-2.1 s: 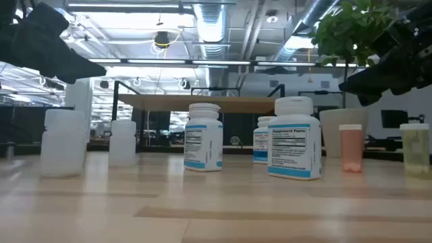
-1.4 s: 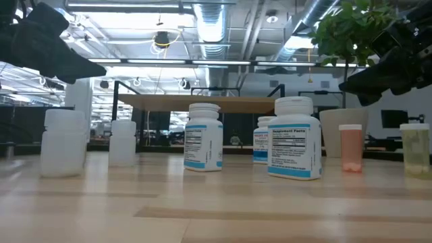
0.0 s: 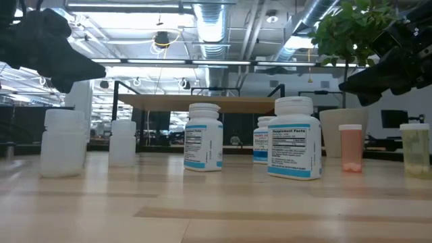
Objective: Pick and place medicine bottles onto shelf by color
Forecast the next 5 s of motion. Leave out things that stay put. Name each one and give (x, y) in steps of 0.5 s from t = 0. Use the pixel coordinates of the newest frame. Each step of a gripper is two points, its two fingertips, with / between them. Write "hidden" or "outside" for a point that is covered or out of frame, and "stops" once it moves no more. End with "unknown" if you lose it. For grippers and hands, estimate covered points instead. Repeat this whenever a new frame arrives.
white melatonin bottle: (267, 140) (267, 140) (267, 140) (267, 140) (267, 140) (267, 140) (266, 140) (269, 148) (271, 153) stops
robot's left gripper: (105, 76)/(105, 73) (109, 68)/(108, 65) (113, 53)/(109, 41) (114, 39)/(110, 27) (121, 38)/(116, 25) (123, 38)/(119, 27) (123, 39)/(118, 28) (123, 39)/(118, 28) (123, 39)/(118, 28) (122, 45)/(117, 35) (122, 46)/(117, 36)
robot's right gripper: (348, 83)/(339, 90) (347, 81)/(338, 87) (339, 37)/(331, 49) (342, 6)/(330, 26) (308, 72)/(308, 84) (274, 82)/(277, 91) (264, 108)/(272, 114) (263, 116)/(272, 122) (263, 116)/(270, 121) (268, 117)/(265, 120) (278, 124)/(255, 113)

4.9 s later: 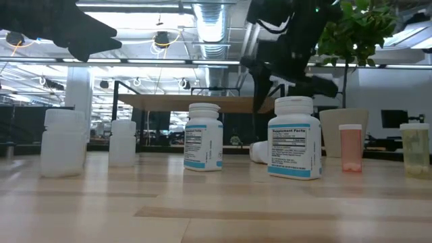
white melatonin bottle: (271, 153) (264, 153) (258, 153) (254, 153) (252, 153) (252, 153) (252, 153) (252, 152) (234, 117) (201, 49) (198, 60)
robot's right gripper: (276, 123)/(255, 112) (279, 146)/(254, 134) (274, 151)/(249, 137) (270, 149)/(250, 133) (266, 136)/(238, 123) (273, 151)/(243, 141) (269, 155)/(240, 145) (265, 156)/(245, 148) (237, 121)/(224, 114) (196, 21)/(191, 27) (198, 49)/(200, 54)

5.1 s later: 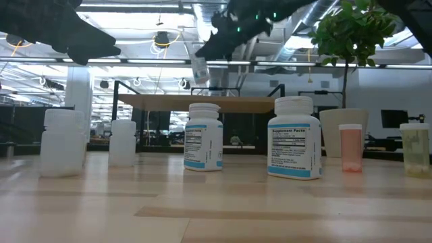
white melatonin bottle: (198, 67) (200, 79) (202, 84) (200, 85) stops
robot's left gripper: (121, 53)/(116, 44) (121, 53)/(116, 44) (121, 53)/(116, 44) (121, 53)/(116, 44) (121, 53)/(116, 44) (134, 53)/(130, 44) (159, 70)/(152, 66) (166, 63)/(159, 60) (168, 61)/(159, 61) stops
robot's right gripper: (196, 53)/(198, 57) (198, 68)/(200, 71) (198, 71)/(201, 76) (198, 71)/(202, 76) (210, 39)/(214, 51) (266, 22)/(263, 40) (316, 37)/(307, 58) (313, 23)/(305, 48) (304, 40)/(295, 63) (288, 48)/(284, 69) (284, 44)/(281, 66)

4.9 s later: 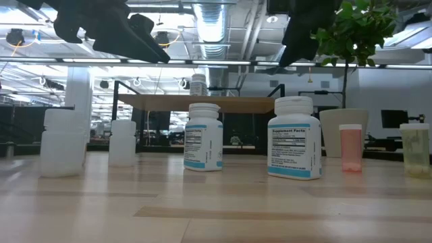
white supplement bottle with blue label: (203, 138) (203, 138) (203, 138) (203, 138) (203, 138) (203, 138) (203, 138) (203, 138) (203, 134) (201, 115) (198, 70)
robot's left gripper: (168, 61)/(158, 61) (175, 46)/(166, 46) (183, 56)/(177, 48) (188, 49)/(183, 36) (188, 48)/(181, 32) (188, 47)/(179, 32) (188, 46)/(177, 28) (208, 91)/(194, 84) (210, 124)/(194, 125) (208, 119)/(200, 119) (205, 43)/(203, 39)
robot's right gripper: (284, 43)/(282, 65) (283, 45)/(281, 66) (285, 45)/(280, 65) (287, 42)/(283, 64) (346, 21)/(333, 46) (335, 12)/(329, 38) (314, 28)/(315, 54) (310, 22)/(310, 50) (323, 14)/(319, 45) stops

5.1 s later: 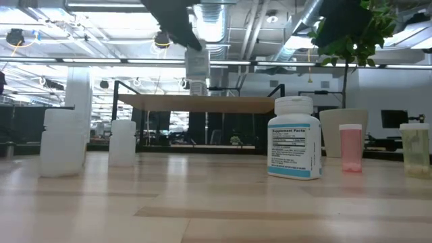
white supplement bottle with blue label: (197, 60) (184, 77) (182, 82) stops
white supplement bottle with blue label: (294, 138) (294, 138) (294, 138) (294, 138) (294, 138) (294, 138) (294, 138) (294, 138) (294, 139) (293, 139) (259, 69)
robot's left gripper: (200, 54)/(199, 51) (187, 71)/(187, 68) (184, 73)/(186, 70) (189, 63)/(191, 60) (181, 33)/(180, 26) (179, 30)/(178, 22) (179, 30)/(178, 23) (179, 30)/(177, 23) (177, 31)/(176, 23) (177, 31)/(176, 23) (166, 20)/(163, 11)
robot's right gripper: (322, 14)/(319, 45) (321, 15)/(318, 45) (321, 15)/(318, 45) (319, 14)/(316, 45) outside/(342, 22) (299, 50)/(303, 66) (308, 25)/(302, 61) (287, 44)/(287, 71) (295, 95)/(294, 111) (290, 131)/(290, 138) (265, 65)/(269, 79)

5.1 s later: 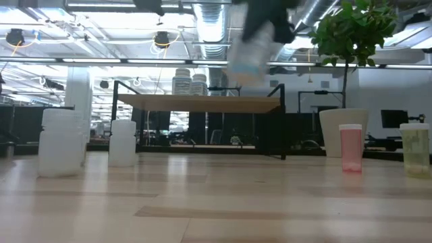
white supplement bottle with blue label: (251, 51) (219, 50) (214, 76) (213, 82) stops
robot's left gripper: (164, 16)/(161, 7) (164, 19)/(162, 9) (164, 19)/(161, 9) (164, 19)/(161, 9) (164, 19)/(161, 9) (161, 20)/(159, 10) (156, 20)/(153, 8) (153, 15)/outside (165, 44)/(154, 27) (192, 58)/(185, 47) (187, 65)/(180, 55)
robot's right gripper: (245, 43)/(251, 57) (214, 52)/(220, 58) (215, 76)/(222, 81) (206, 75)/(213, 80) (204, 65)/(211, 71) outside/(265, 10) outside (419, 35)/(417, 49) (409, 80)/(418, 88) (407, 97)/(416, 106) (404, 112)/(413, 120)

